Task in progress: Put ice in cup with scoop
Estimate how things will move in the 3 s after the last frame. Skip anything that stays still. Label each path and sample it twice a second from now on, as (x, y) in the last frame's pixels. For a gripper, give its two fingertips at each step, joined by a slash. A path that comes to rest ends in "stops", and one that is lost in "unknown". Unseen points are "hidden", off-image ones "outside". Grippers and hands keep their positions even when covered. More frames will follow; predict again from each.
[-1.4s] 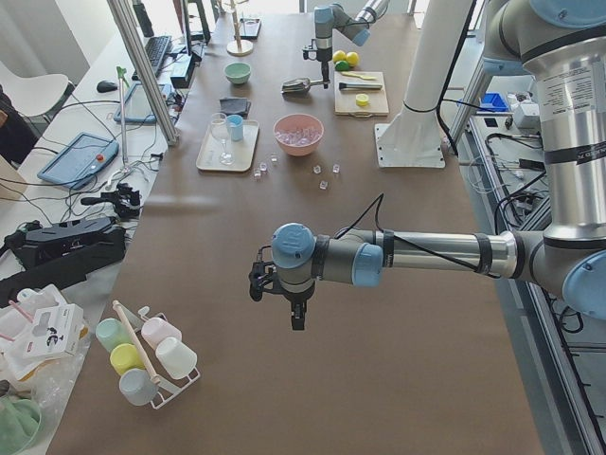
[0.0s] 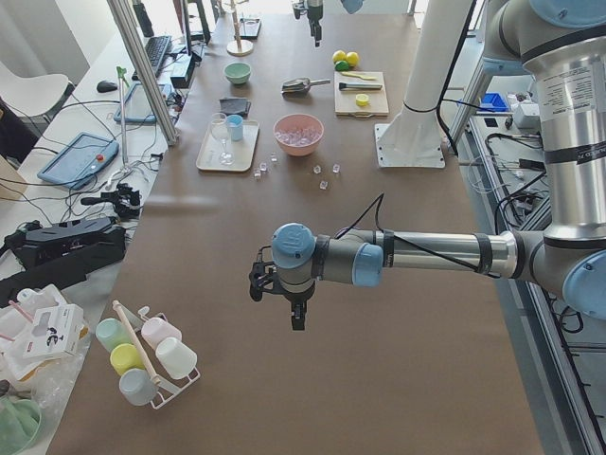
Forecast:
robot's right gripper: (316, 40)/(311, 30) (316, 14)/(314, 5) (317, 3)/outside stops

